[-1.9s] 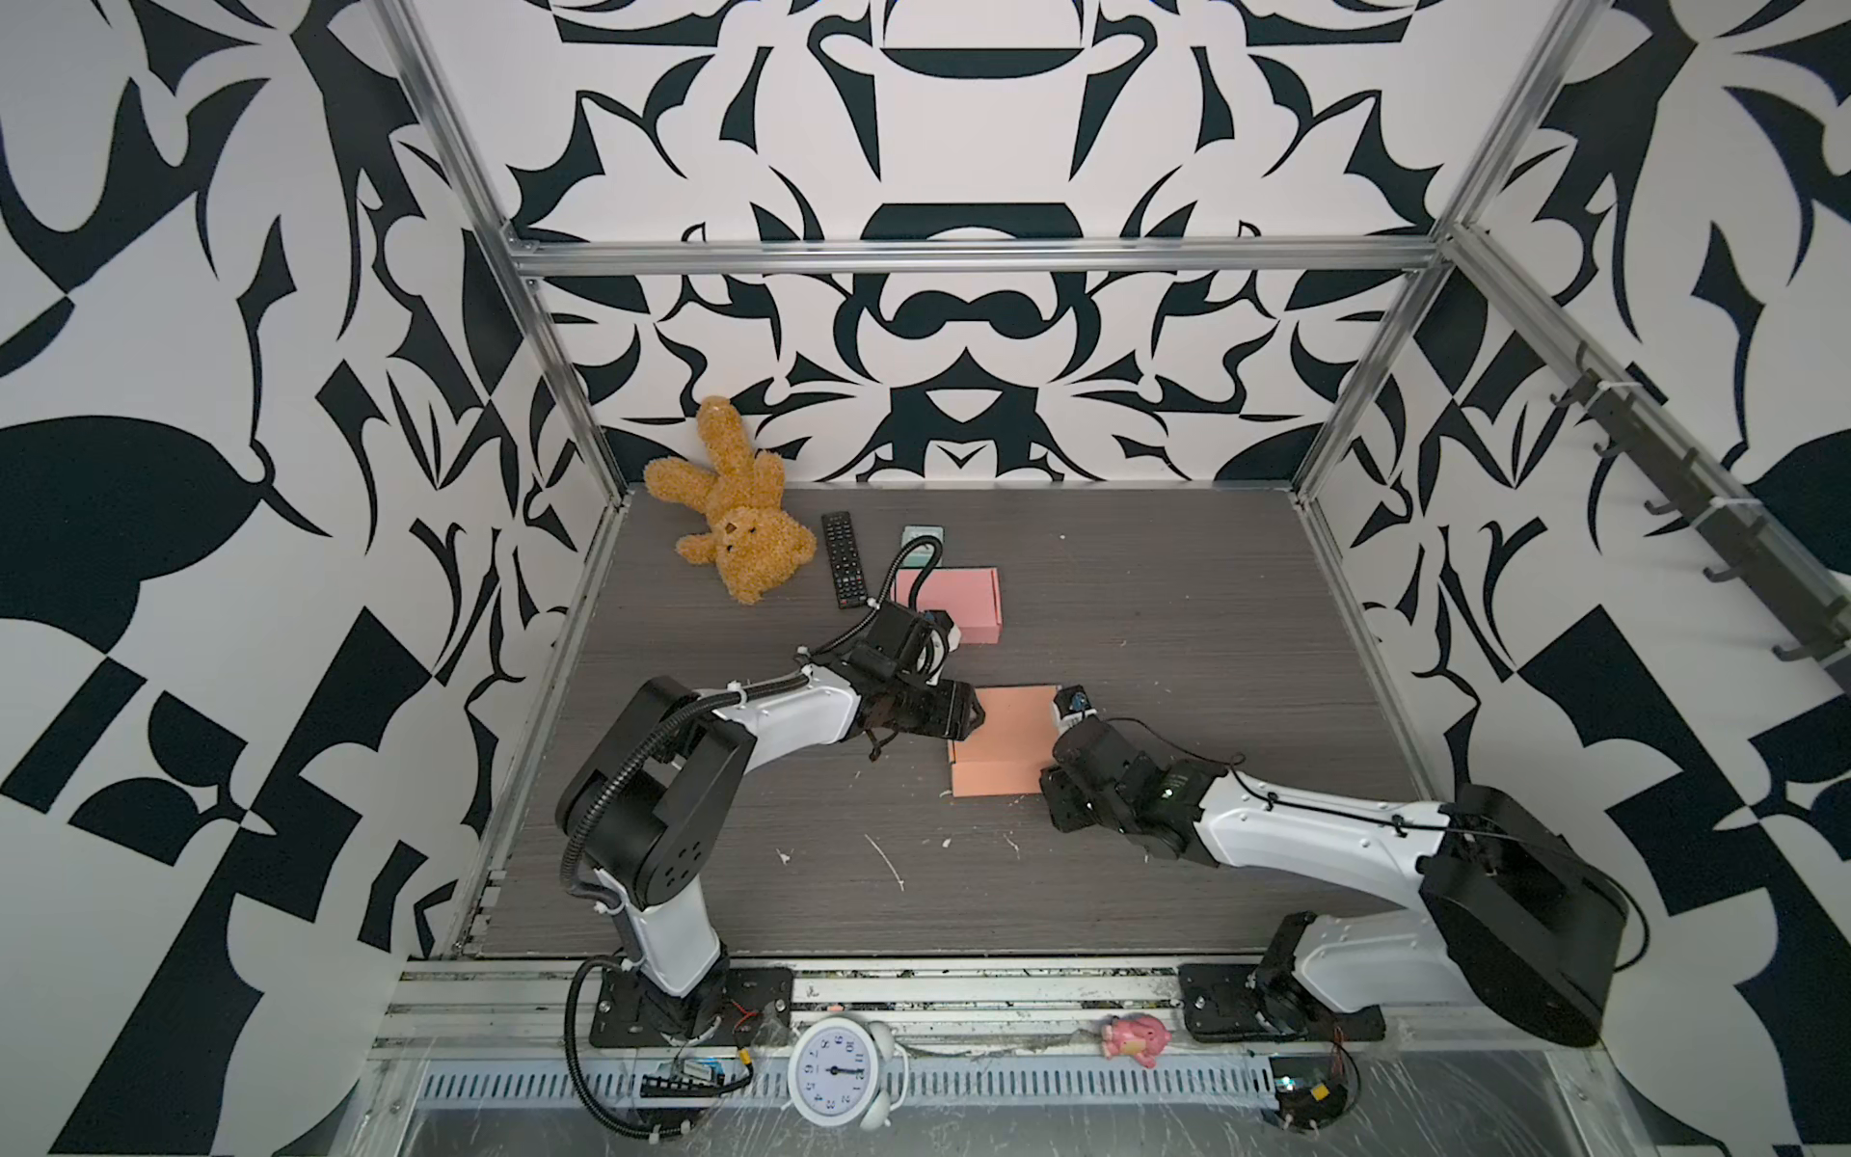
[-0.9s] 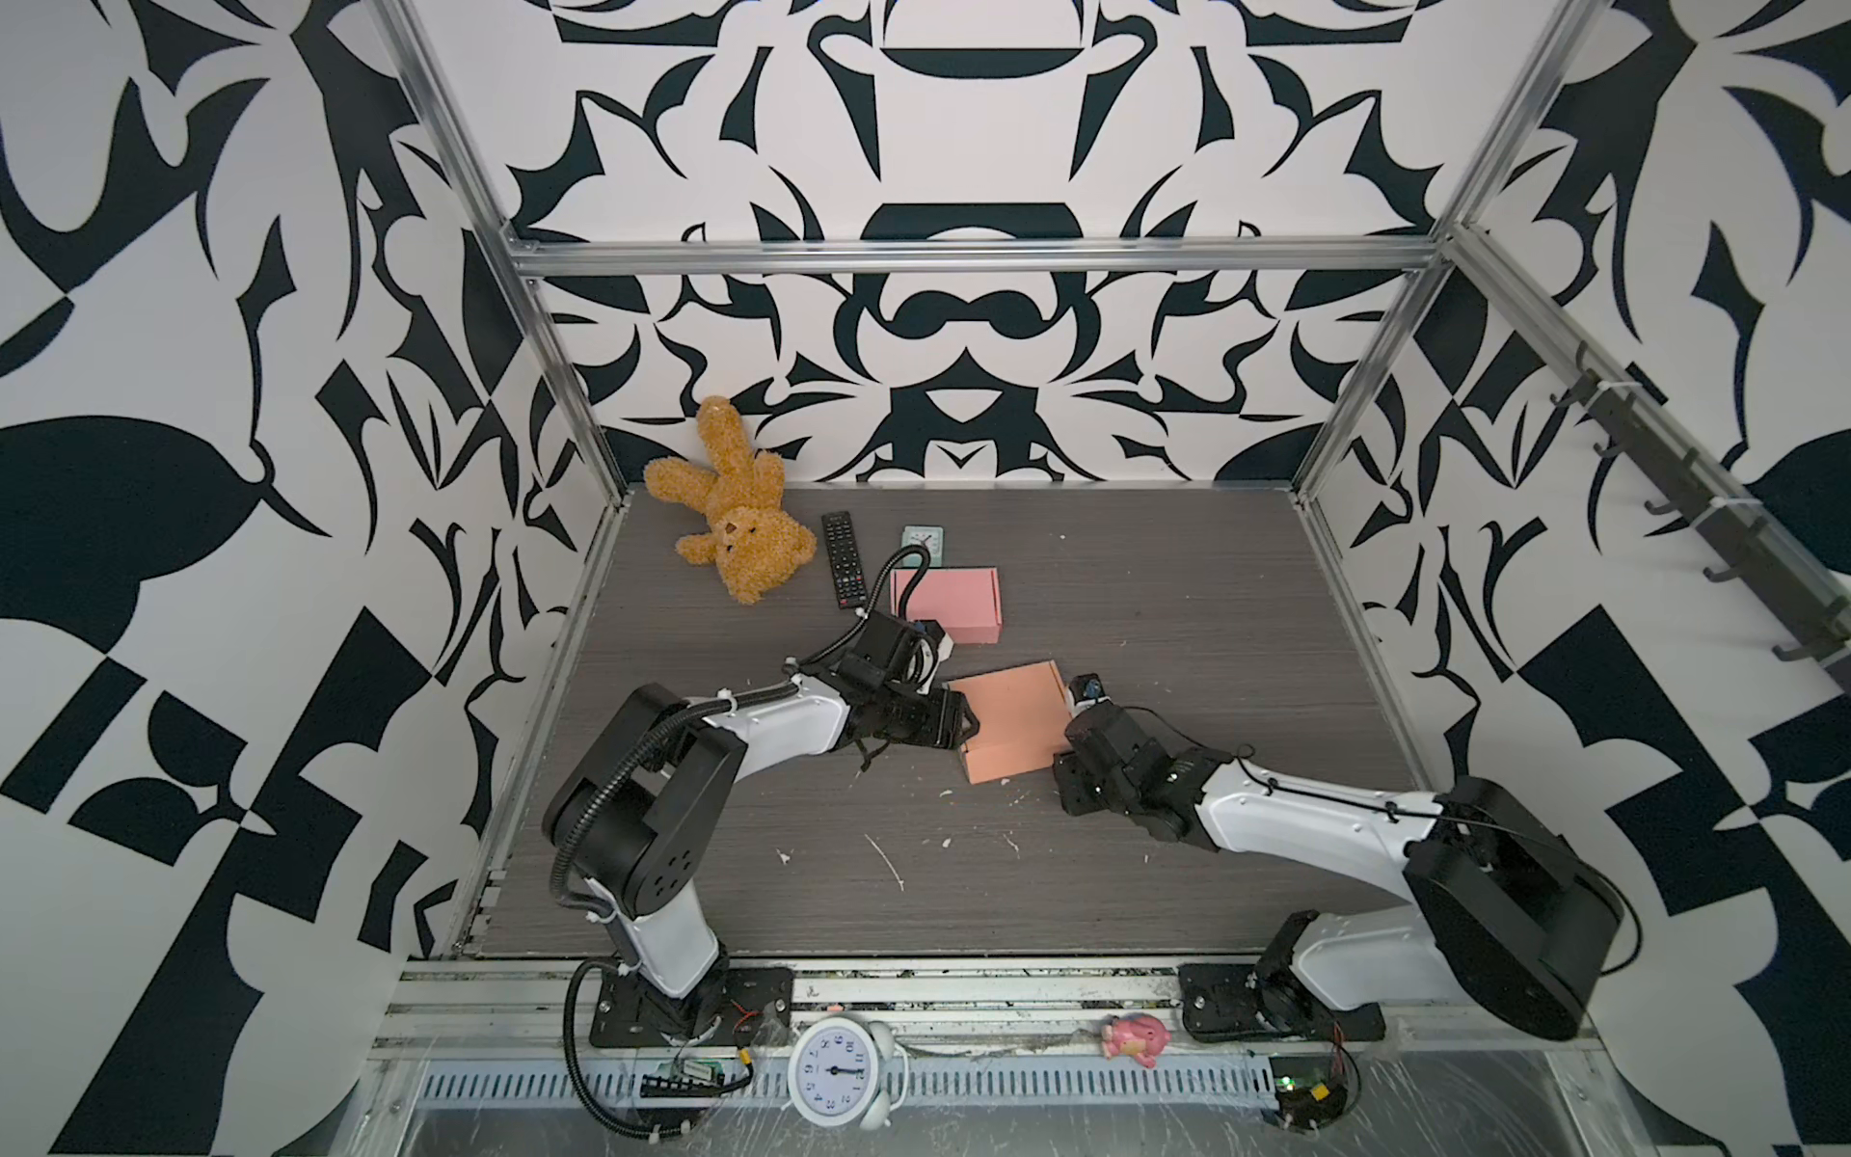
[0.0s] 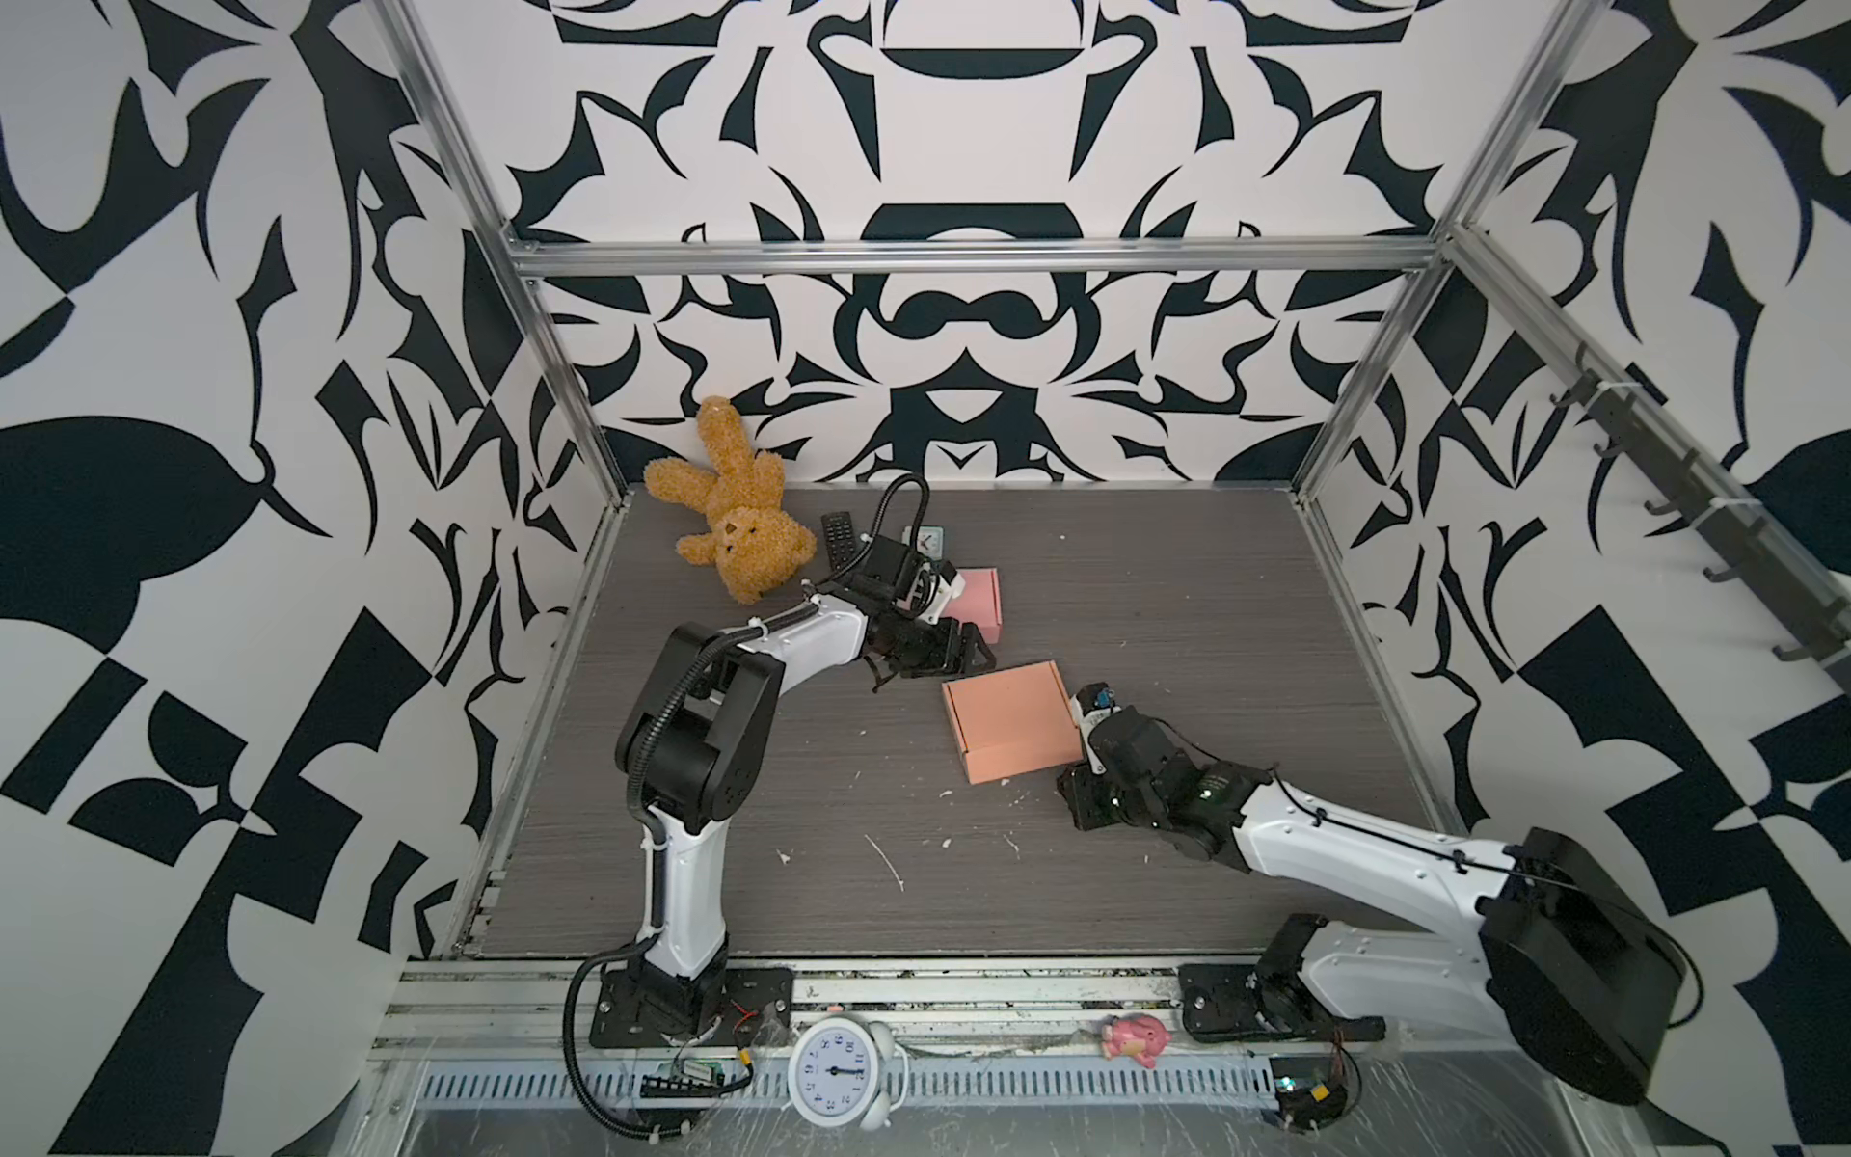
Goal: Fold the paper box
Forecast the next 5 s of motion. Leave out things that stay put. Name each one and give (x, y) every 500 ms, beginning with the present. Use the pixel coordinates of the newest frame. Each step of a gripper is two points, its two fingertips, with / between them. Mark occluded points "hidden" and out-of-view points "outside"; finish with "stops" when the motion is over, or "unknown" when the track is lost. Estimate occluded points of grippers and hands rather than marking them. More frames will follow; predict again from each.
orange paper box: (1012, 720) (1015, 726) (1024, 740) (1025, 743) (1020, 745) (1013, 749) (1008, 754) (1004, 760) stops
robot's left gripper: (955, 665)/(994, 664) (962, 688)/(1000, 687) (960, 728)/(997, 728) (975, 737)/(1011, 739) (975, 743)/(1012, 745) (966, 759)/(1002, 762) (952, 783)/(988, 786) (945, 746)/(983, 748) (955, 720)/(987, 718) stops
robot's right gripper: (1059, 783)/(1080, 778) (1064, 775)/(1083, 771) (1074, 776)/(1090, 773) (1075, 781)/(1090, 779) (1062, 778)/(1075, 775) (1047, 785)/(1061, 782) (1048, 795)/(1063, 792) (1080, 774)/(1094, 774) (1058, 747)/(1068, 747) (1049, 739)/(1058, 740) (1050, 758)/(1059, 759)

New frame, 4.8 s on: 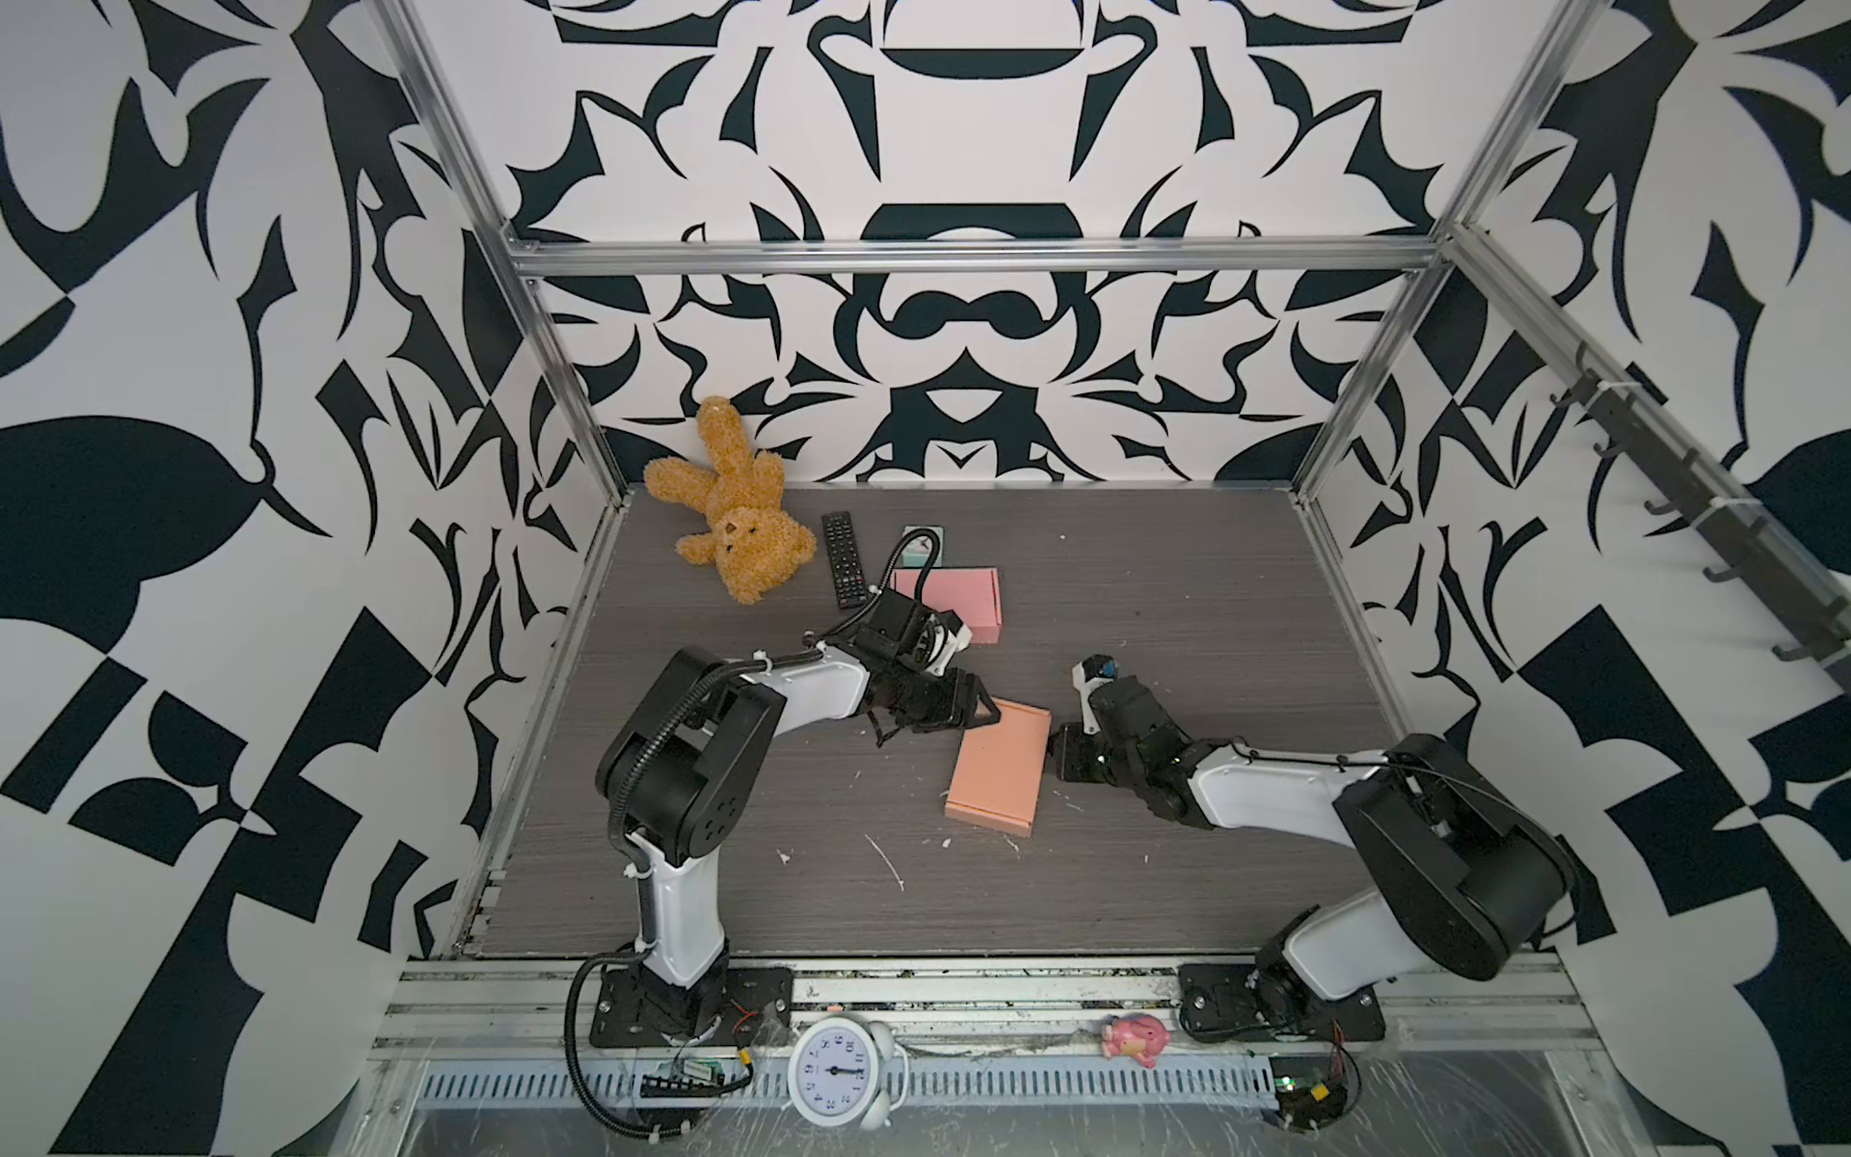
orange paper box: (998, 767) (994, 768) (993, 768) (995, 767) (996, 765) (998, 762) (999, 758) (993, 752) (973, 743) (959, 736) (954, 732)
robot's left gripper: (970, 721)/(1000, 719) (949, 711)/(987, 706) (912, 746)/(962, 747) (932, 814)/(987, 825) (945, 818)/(1002, 825) (947, 809)/(1005, 815) (940, 794)/(996, 795) (928, 773)/(981, 769) (909, 737)/(961, 730) (900, 727)/(952, 718) (899, 716)/(950, 705)
robot's right gripper: (1047, 744)/(1056, 744) (1060, 772)/(1080, 773) (1031, 729)/(1071, 724) (1005, 709)/(1047, 701) (995, 712)/(1037, 704) (991, 715)/(1030, 708) (999, 721)/(1035, 714) (1000, 727)/(1036, 722) (988, 738)/(1025, 732) stops

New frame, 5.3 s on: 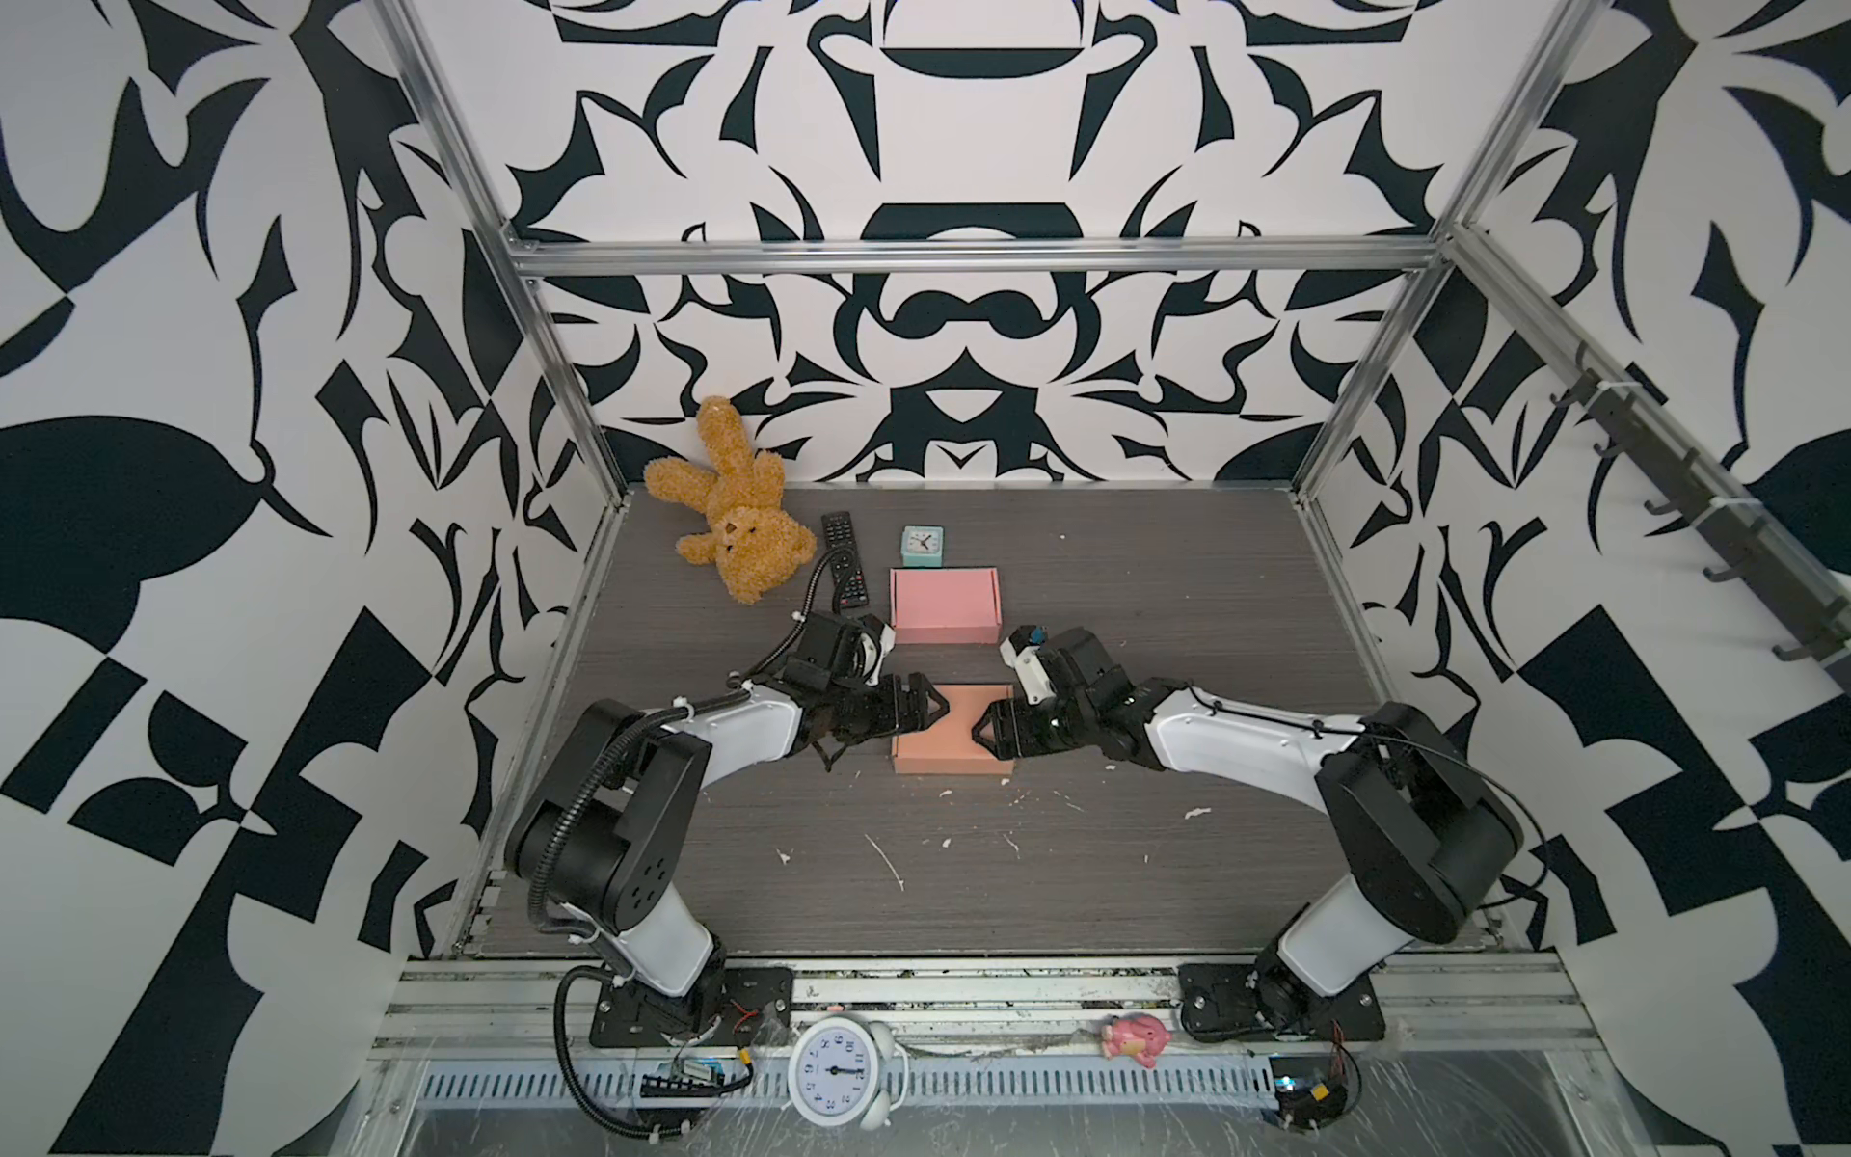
robot's left gripper: (896, 720)/(948, 709) (880, 724)/(935, 710) (818, 715)/(884, 715) (733, 718)/(810, 708) (683, 716)/(766, 709) (683, 715)/(763, 711) (682, 686)/(760, 681) (677, 664)/(752, 655) (682, 655)/(755, 646) stops
robot's right gripper: (973, 735)/(1012, 730) (982, 733)/(1042, 724) (1072, 728)/(1140, 720) (1170, 697)/(1252, 706) (1199, 702)/(1287, 709) (1197, 716)/(1281, 722) (1204, 696)/(1285, 709) (1198, 676)/(1277, 689) (1187, 671)/(1264, 679) stops

